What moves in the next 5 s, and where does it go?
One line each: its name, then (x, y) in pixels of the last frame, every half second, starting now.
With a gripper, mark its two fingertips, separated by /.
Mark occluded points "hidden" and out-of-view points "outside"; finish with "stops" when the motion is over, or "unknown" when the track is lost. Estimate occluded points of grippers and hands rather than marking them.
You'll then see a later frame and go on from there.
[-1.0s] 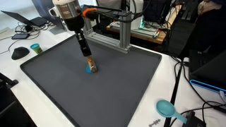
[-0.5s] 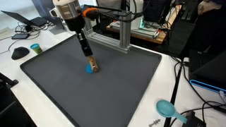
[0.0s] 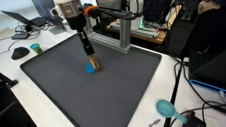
wooden roller with black mount: (91, 57) (97, 44) (102, 31) (107, 22) (111, 18) (113, 18) stops
gripper: (87, 46)/(89, 50) (90, 33)/(93, 36) (97, 19)/(102, 21) (102, 9)/(108, 10) (107, 6)/(113, 7) (109, 7)/(115, 8) (109, 7)/(115, 8) (109, 8)/(115, 9) (108, 6)/(118, 8) (107, 4)/(119, 7) (100, 1)/(112, 5)

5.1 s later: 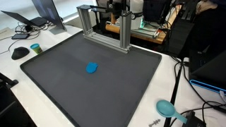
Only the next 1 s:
gripper: outside/(110, 3) (88, 10)/(101, 13) (87, 22)/(100, 26)

